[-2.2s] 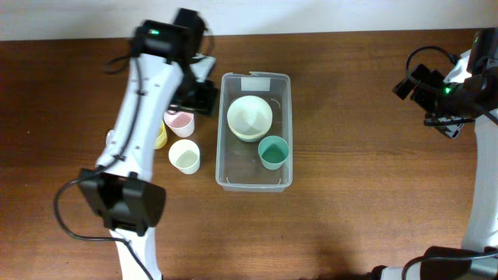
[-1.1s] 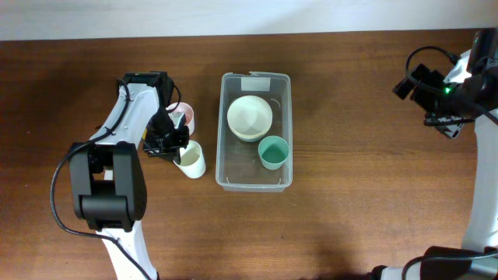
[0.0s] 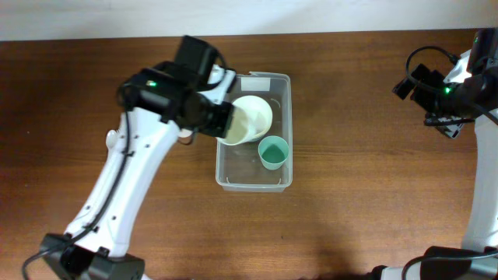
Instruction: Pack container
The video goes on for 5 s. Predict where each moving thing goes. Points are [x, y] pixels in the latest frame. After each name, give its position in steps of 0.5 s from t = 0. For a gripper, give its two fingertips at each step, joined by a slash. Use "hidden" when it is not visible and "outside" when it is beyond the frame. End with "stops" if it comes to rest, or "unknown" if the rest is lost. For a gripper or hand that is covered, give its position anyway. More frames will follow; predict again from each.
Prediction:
cream plastic cup: [237, 127] [255, 135] [270, 144] [272, 152] stops
yellow plastic cup: hidden hidden [151, 131] [151, 131] [151, 131] [148, 132] [146, 132] [137, 111] [202, 117] [236, 135] [242, 149]
robot's left gripper: [224, 123]/[224, 123] [255, 129]/[255, 129] [252, 129]/[263, 134] [220, 111]/[242, 121] [100, 114]/[132, 107] [115, 126]/[140, 119] [136, 137]/[142, 136] [128, 116]/[128, 116] [191, 104]/[192, 104] [235, 138]/[235, 138] [233, 141]/[233, 141]

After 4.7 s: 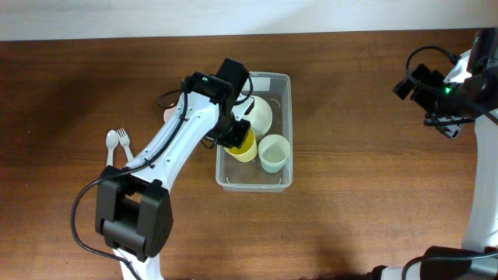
pink plastic cup: [180, 119] [180, 119] [180, 119] [180, 119] [180, 119] [187, 123] [196, 106] [218, 122] [243, 147] stops
robot's left gripper: [233, 142]/[234, 142] [230, 141]/[234, 142] [228, 143]/[233, 145] [177, 92]/[205, 99] [161, 112]/[180, 111] [176, 122]/[176, 122] [176, 102]/[176, 102] [227, 127]/[227, 127] [220, 134]/[235, 139] [147, 116]/[182, 117] [98, 149]/[128, 139]

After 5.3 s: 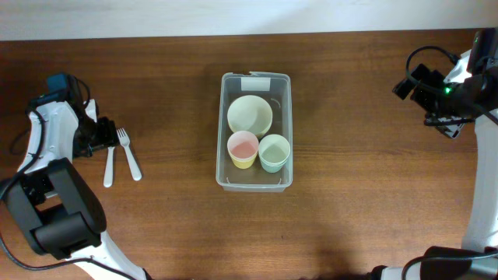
white plastic spoon: [110, 157] [110, 157] [110, 156] [110, 153] [165, 143] [226, 136] [249, 147] [254, 161] [255, 175] stops
robot's left gripper: [88, 150]/[114, 142] [92, 152]/[120, 146] [107, 153]/[112, 152] [110, 156]/[112, 155] [152, 116]/[154, 116] [231, 126]/[233, 127] [258, 143]/[258, 146] [261, 159]/[260, 161] [263, 146]/[259, 182] [180, 108]/[209, 132] [118, 118]/[151, 111]

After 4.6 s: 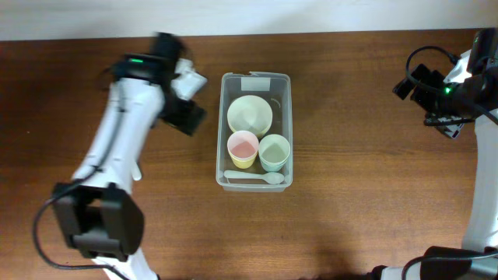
white plastic fork: [129, 154] [129, 154] [129, 154] [131, 147] [135, 135] hidden hidden [254, 182] stops
robot's left gripper: [160, 109]/[194, 125] [119, 126]/[150, 118] [118, 145]/[146, 136] [129, 156]/[146, 149] [133, 148]/[134, 147] [183, 112]/[184, 113] [255, 172]/[254, 174] [258, 164]/[257, 169] [244, 133]/[243, 171] [110, 94]/[161, 113] [43, 186]/[114, 189]

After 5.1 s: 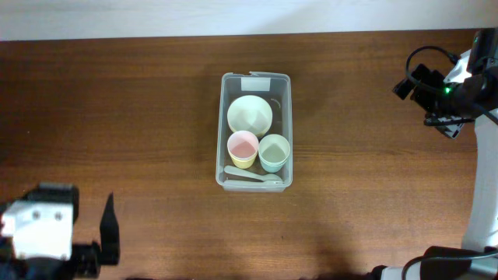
robot's left gripper: [44, 197]/[116, 201] [86, 174]/[145, 182] [108, 178]/[156, 181] [117, 195]/[162, 196] [115, 185]/[160, 184] stops
robot's right gripper: [395, 89]/[428, 116] [395, 89]/[428, 116] [395, 89]/[428, 116] [395, 89]/[428, 116] [395, 89]/[428, 116] [395, 89]/[428, 116] [395, 89]/[428, 116] [405, 68]/[451, 83] [385, 136]/[439, 132] [349, 189]/[391, 182] [343, 195]/[382, 189]

